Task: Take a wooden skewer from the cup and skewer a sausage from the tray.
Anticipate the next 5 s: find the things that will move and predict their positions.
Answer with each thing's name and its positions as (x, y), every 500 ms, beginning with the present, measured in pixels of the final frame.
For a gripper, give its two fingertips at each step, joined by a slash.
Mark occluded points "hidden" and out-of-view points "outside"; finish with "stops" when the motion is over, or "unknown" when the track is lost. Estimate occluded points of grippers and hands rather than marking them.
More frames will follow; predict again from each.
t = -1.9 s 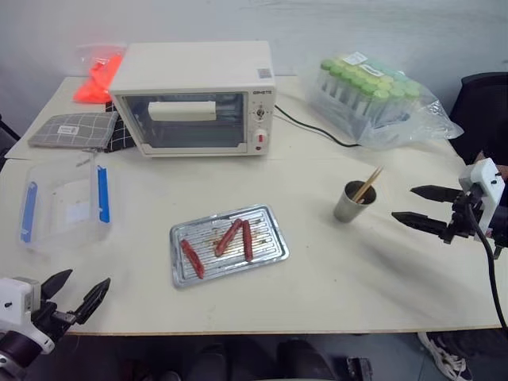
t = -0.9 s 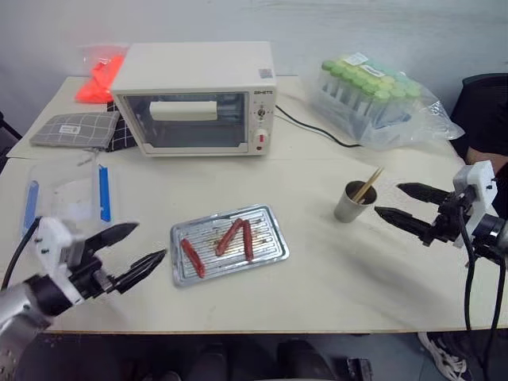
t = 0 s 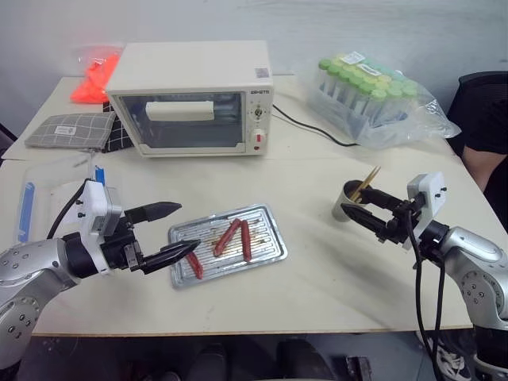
wooden skewer: (360, 190) (348, 186) (364, 180) (320, 137) (285, 117) (284, 118) (279, 119) (247, 125) (201, 143) (163, 183) (161, 176)
metal cup: (352, 201) (348, 202) (344, 204) (347, 204) (346, 204) (341, 202) (341, 202) (339, 202) (340, 202) (344, 202) (339, 202)
left gripper: (182, 206)/(201, 241) (188, 201)/(206, 237) (199, 198)/(217, 233) (226, 156)/(249, 193) (263, 118)/(288, 154) (279, 114)/(295, 137) (272, 118)/(279, 128) (234, 128)/(239, 135) (186, 148)/(189, 153) (148, 183)/(149, 187) (145, 176)/(147, 182)
right gripper: (358, 190)/(341, 205) (352, 188)/(349, 194) (379, 160)/(375, 164) (346, 108)/(345, 115) (318, 85)/(318, 94) (317, 87)/(318, 95) (318, 92)/(319, 100) (322, 110)/(325, 119) (309, 149)/(310, 156) (268, 233)/(260, 241) (256, 235)/(239, 240)

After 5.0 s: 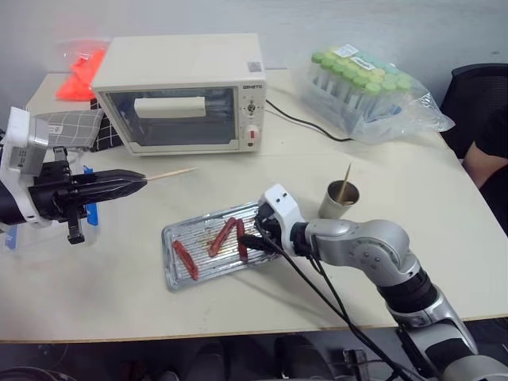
wooden skewer: (161, 176) (164, 174) (167, 168) (170, 167) (173, 165) (180, 178) (196, 205) (214, 212) (221, 208) (221, 201) (224, 200)
red sausage: (241, 240) (242, 241) (246, 237) (247, 237) (248, 237) (272, 230) (293, 220) (294, 210) stops
left gripper: (145, 176)/(147, 182) (148, 174)/(151, 179) (150, 168)/(152, 174) (153, 167)/(154, 173) (155, 165)/(157, 172) (165, 177)/(167, 183) (183, 201)/(184, 207) (199, 207)/(199, 214) (206, 203)/(204, 209) (204, 197)/(203, 203) (207, 195)/(206, 202)
right gripper: (256, 235)/(239, 240) (253, 238)/(230, 244) (250, 237)/(237, 241) (250, 236)/(239, 240) (251, 234)/(242, 239) (266, 224)/(261, 231) (284, 213)/(280, 224) (283, 200)/(279, 215) stops

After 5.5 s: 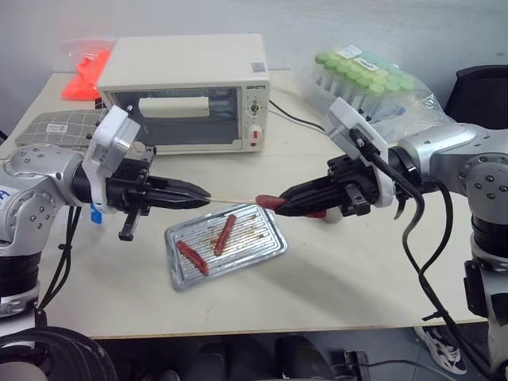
wooden skewer: (229, 201) (229, 201) (228, 202) (227, 203) (219, 203) (225, 201) (233, 198) (226, 203) (232, 202) (256, 201) (249, 206)
left gripper: (211, 195)/(210, 202) (211, 195)/(210, 202) (211, 196)/(210, 203) (210, 196)/(209, 203) (203, 196)/(202, 203) (208, 195)/(207, 201) (216, 191)/(214, 198) (210, 197)/(208, 203) (215, 196)/(214, 203) (240, 194)/(239, 200) (233, 200)/(232, 206)

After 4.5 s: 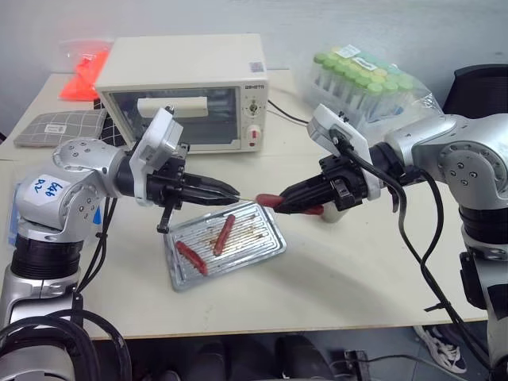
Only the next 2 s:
wooden skewer: (256, 201) (249, 206) (208, 208) (111, 194) (43, 188)
red sausage: (290, 205) (282, 209) (236, 202) (126, 183) (47, 173)
left gripper: (240, 194)/(239, 200) (233, 200)/(232, 206) (189, 206)/(190, 213) (99, 202)/(102, 204) (37, 199)/(41, 200)
right gripper: (280, 194)/(274, 210) (272, 198)/(266, 214) (274, 176)/(274, 190) (272, 158)/(271, 176) (271, 140)/(269, 162)

